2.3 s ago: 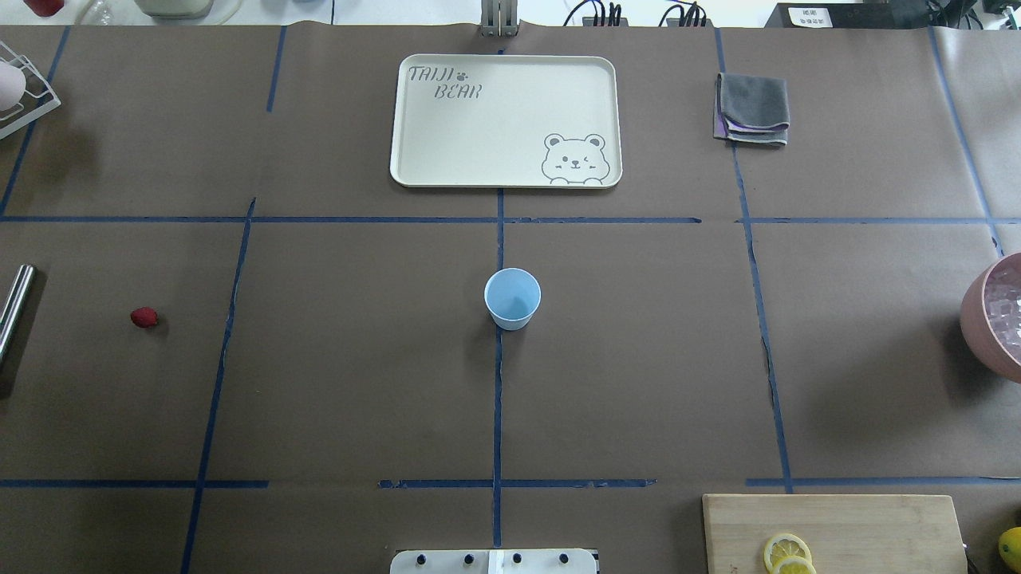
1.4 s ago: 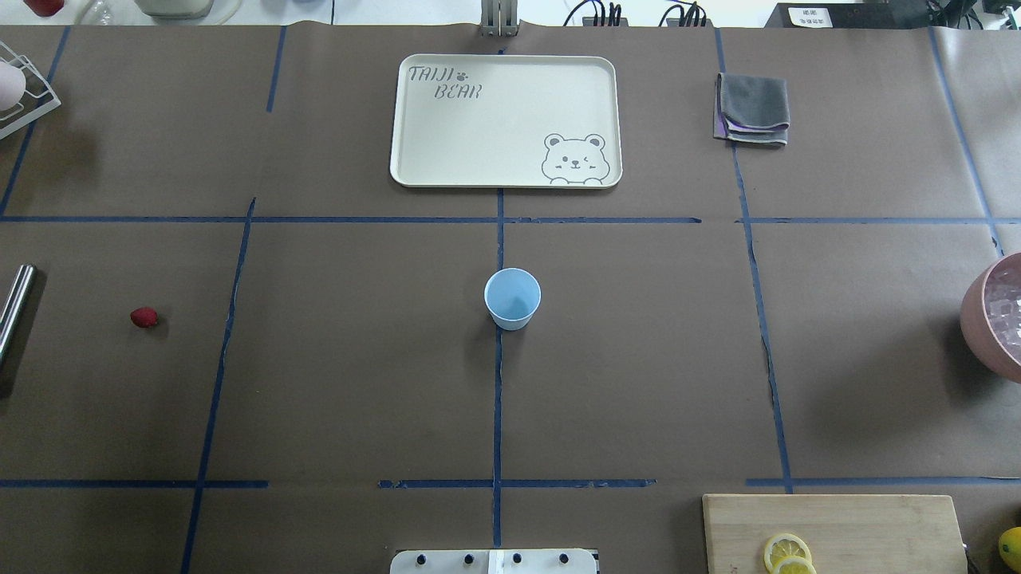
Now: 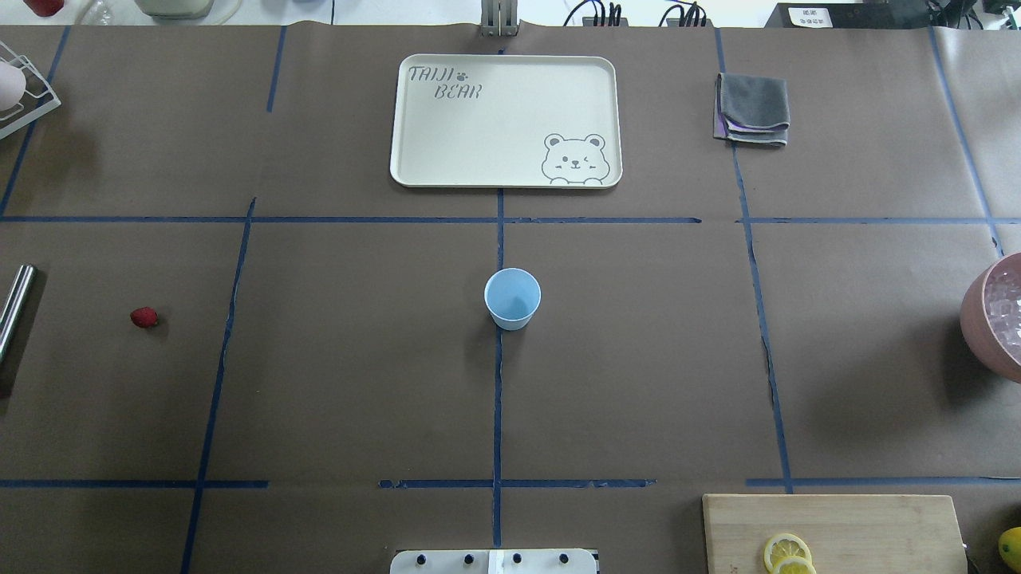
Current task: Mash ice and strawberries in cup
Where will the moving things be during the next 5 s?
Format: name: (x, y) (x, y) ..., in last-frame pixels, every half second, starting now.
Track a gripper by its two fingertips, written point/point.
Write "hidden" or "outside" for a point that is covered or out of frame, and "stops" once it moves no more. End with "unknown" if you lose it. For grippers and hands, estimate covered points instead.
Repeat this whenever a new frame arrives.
clear ice cube: hidden hidden hidden hidden hidden hidden hidden hidden hidden (1016, 292) (1008, 251)
robot's right gripper: outside outside outside (1013, 296)/outside outside outside outside outside outside outside outside

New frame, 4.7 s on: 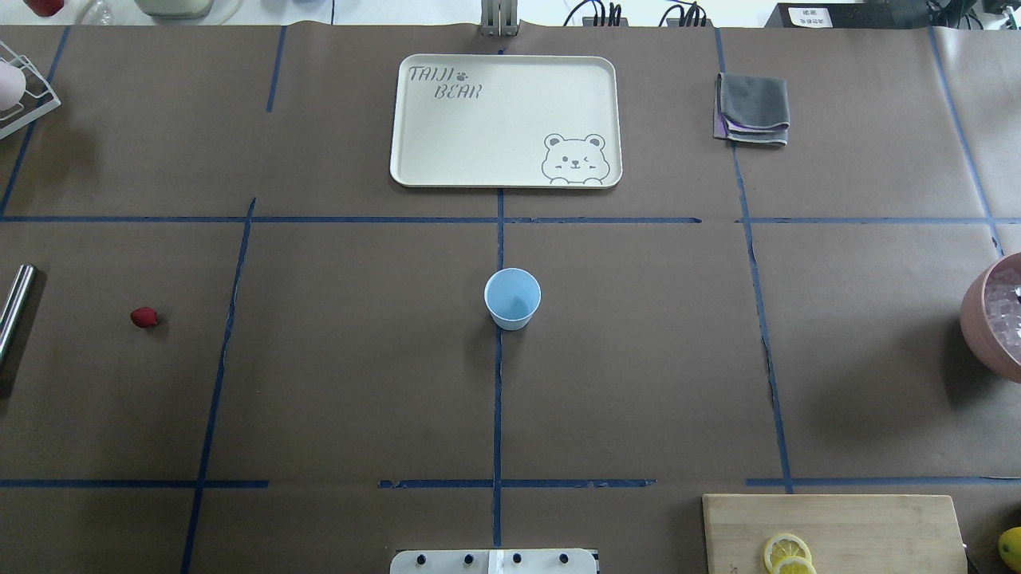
clear ice cube: (1016, 292) (1002, 223) (855, 185) (688, 217) (570, 258) (502, 283) (507, 286) (512, 290) (515, 301) stops
robot's right gripper: outside (1013, 244)/outside (869, 184)/(882, 183) (666, 222)/(681, 222) (528, 274)/(544, 273) (495, 287)/(510, 287) (499, 291)/(515, 291) (505, 295)/(521, 295) (497, 295)/(533, 294) (511, 254)/(581, 257) (700, 216)/(775, 218)

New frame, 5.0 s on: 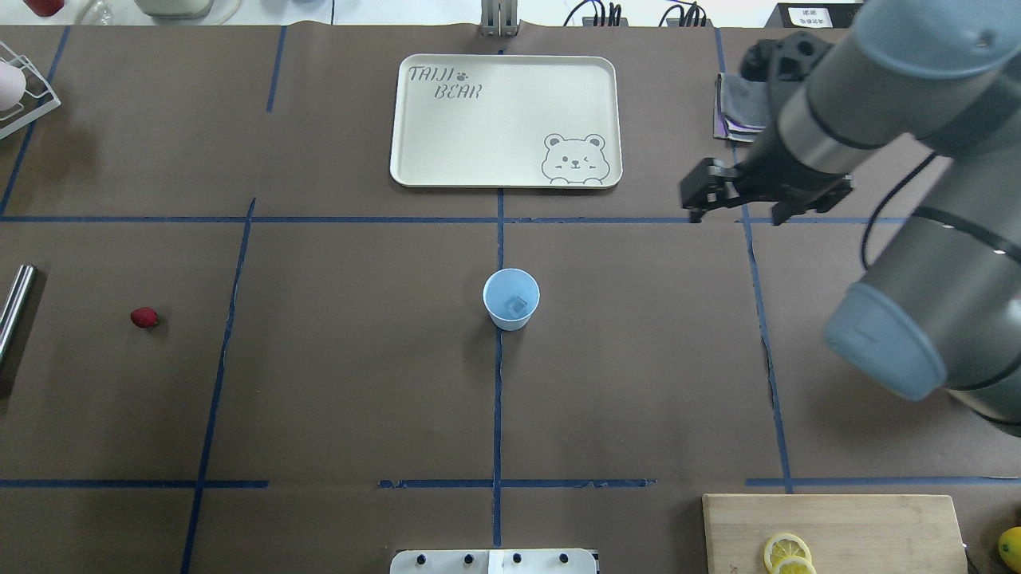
robot's right gripper: (695, 216)/(770, 218) (917, 233)/(991, 222) (1006, 269)/outside outside outside (1019, 324)/outside outside outside (1019, 340)/outside stops

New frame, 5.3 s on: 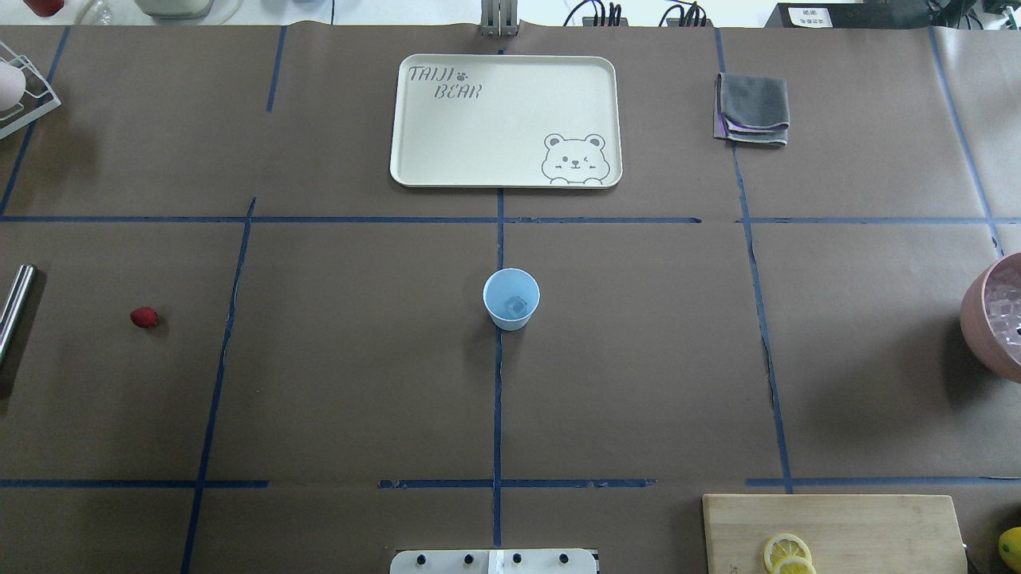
clear ice cube: hidden hidden (865, 226) (655, 251) (541, 270) (508, 274) (507, 285) (507, 289) (506, 298) (504, 311) (504, 311)
robot's right gripper: outside outside (859, 223)/(874, 221) (636, 256)/(653, 256) (513, 276)/(530, 276) (500, 277)/(516, 277) (500, 289)/(515, 289) (501, 293)/(516, 293) (493, 292)/(522, 292) (473, 288)/(538, 289) (512, 268)/(582, 271)

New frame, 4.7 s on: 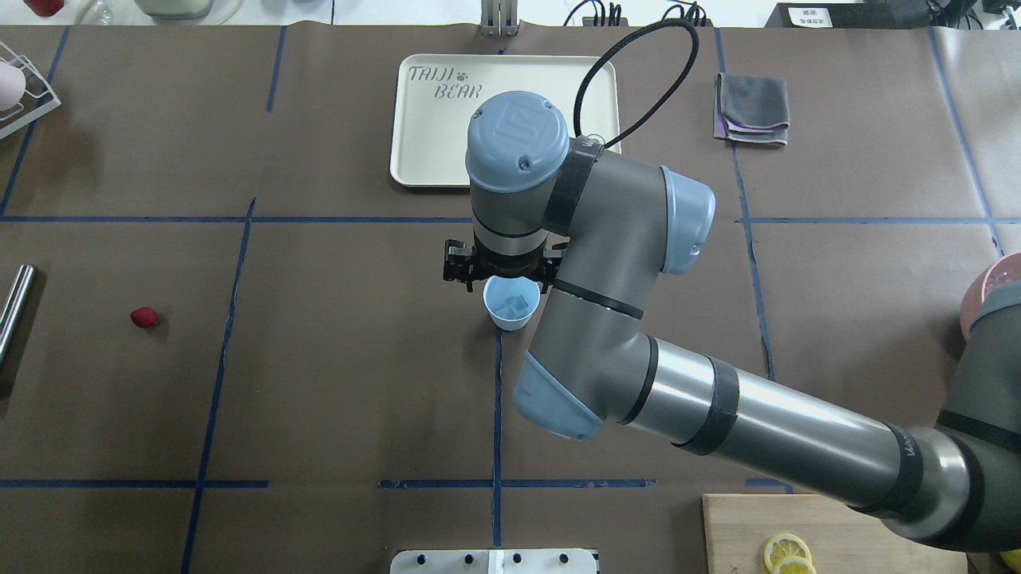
robot's right gripper: (475, 285)/(541, 287) (585, 252)/(659, 254) (796, 231)/(875, 225) (966, 244)/outside (1016, 264)/outside outside outside outside outside outside outside

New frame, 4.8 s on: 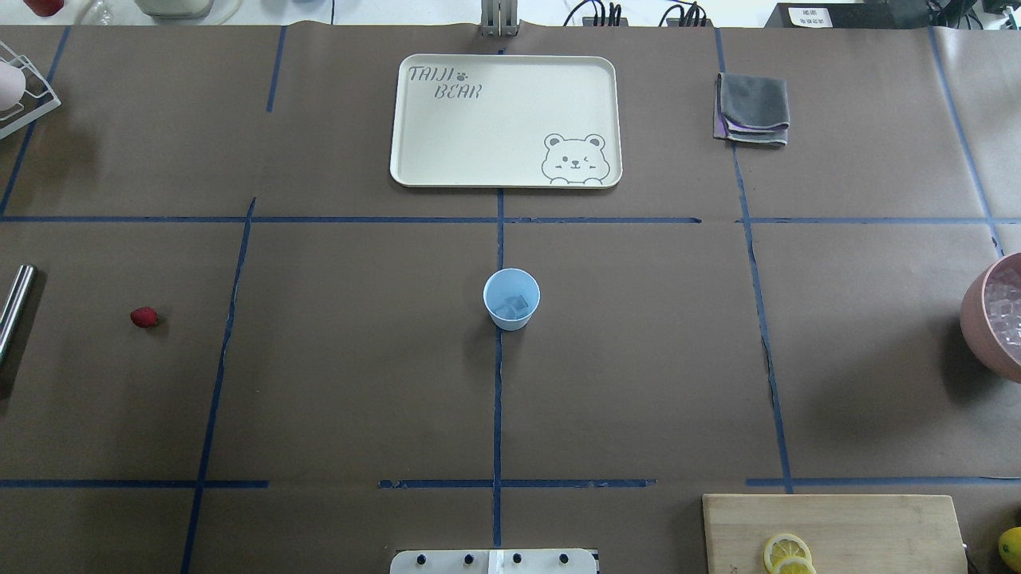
clear ice cube: hidden hidden hidden hidden hidden hidden hidden hidden (846, 223) (627, 241) (575, 260)
robot's right gripper: outside outside outside outside outside outside outside outside (832, 218)/(848, 215) (594, 242)/(611, 242) (501, 274)/(517, 273)

